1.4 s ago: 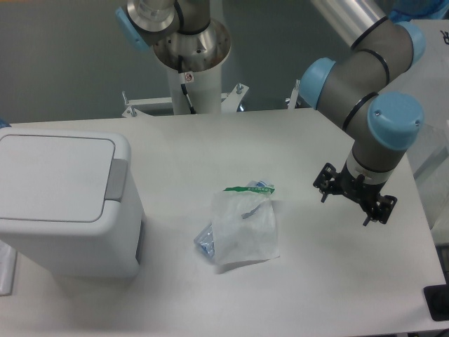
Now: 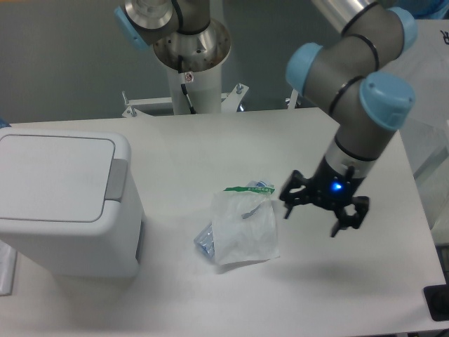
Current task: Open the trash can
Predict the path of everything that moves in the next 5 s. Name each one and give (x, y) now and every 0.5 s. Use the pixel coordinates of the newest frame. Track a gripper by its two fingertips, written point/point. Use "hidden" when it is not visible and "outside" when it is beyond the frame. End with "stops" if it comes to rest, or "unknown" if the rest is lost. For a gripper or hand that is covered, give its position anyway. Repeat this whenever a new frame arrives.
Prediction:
gripper: (328, 235)/(285, 219) (264, 230)/(220, 210) (219, 221)/(173, 198) (174, 214)/(125, 188) (167, 214)/(119, 188) stops

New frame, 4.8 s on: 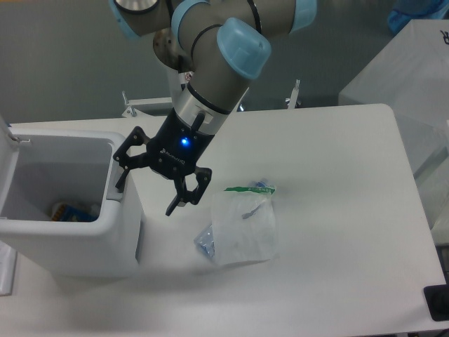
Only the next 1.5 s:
gripper: (163, 215)/(117, 190) (169, 216)/(122, 191) (197, 214)/(150, 191) (276, 223)/(228, 208)

